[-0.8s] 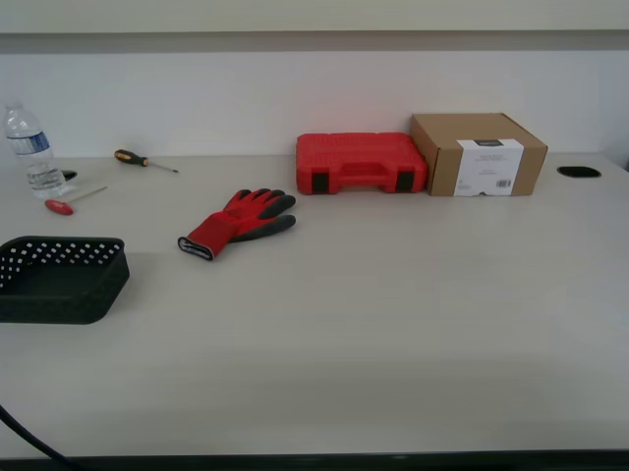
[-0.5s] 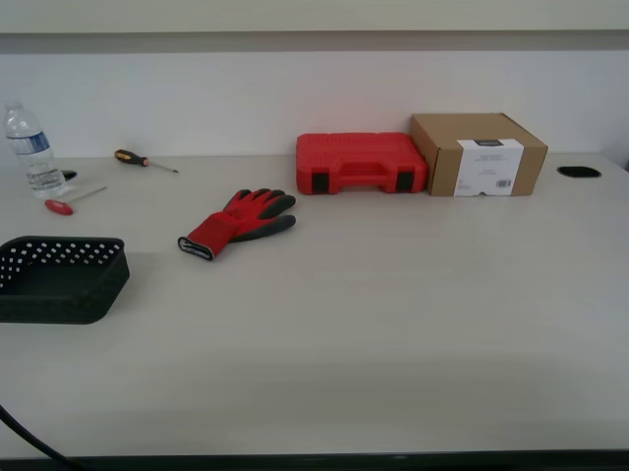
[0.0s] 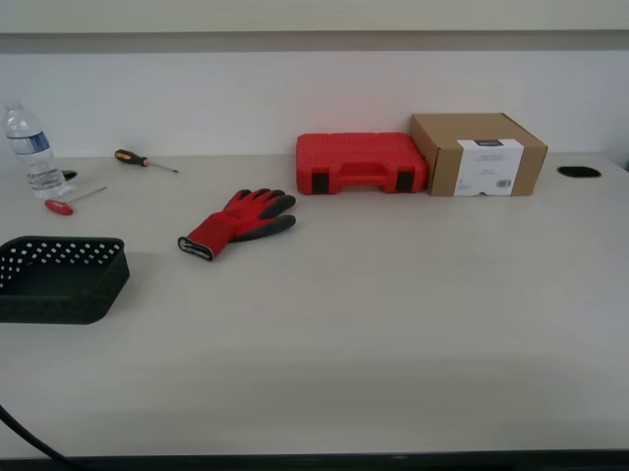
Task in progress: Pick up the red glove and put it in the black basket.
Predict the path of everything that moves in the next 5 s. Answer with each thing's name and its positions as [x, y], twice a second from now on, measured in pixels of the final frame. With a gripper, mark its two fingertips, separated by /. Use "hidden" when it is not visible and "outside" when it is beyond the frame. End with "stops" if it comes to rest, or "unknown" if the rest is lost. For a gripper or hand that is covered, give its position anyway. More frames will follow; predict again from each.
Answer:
red and black glove: [239, 222] [239, 222] [239, 222] [239, 222] [239, 222] [240, 222] [244, 221] [243, 223] [233, 207] [185, 180] [105, 195]
robot's left gripper: outside outside [72, 43]/[126, 38] [137, 135]/[166, 130] [157, 185]/[195, 178] [207, 222]/[245, 216] [224, 243]/[247, 240] [234, 243]/[235, 242] [225, 203]/[225, 203] [187, 198]/[187, 198] [76, 156]/[76, 156]

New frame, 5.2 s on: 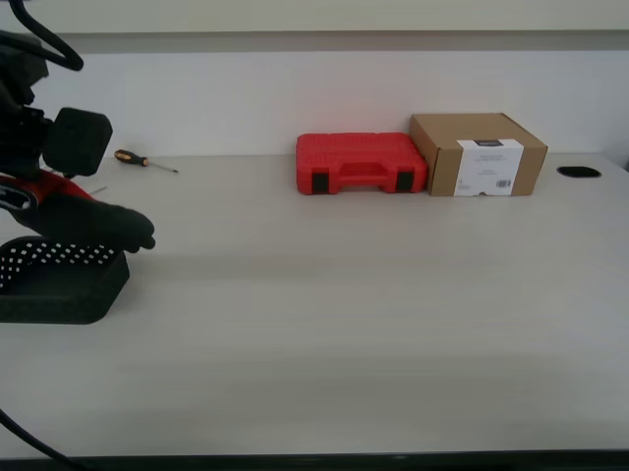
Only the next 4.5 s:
red and black glove: [71, 210] [30, 208] [37, 275] [45, 308] stops
robot's left gripper: [43, 180]/[44, 180] outside outside/[8, 169] outside outside/[22, 166] outside/[52, 148] [2, 156]/[61, 148] [25, 153]/[39, 151] [27, 153]/[37, 151] [3, 155]/[60, 149]

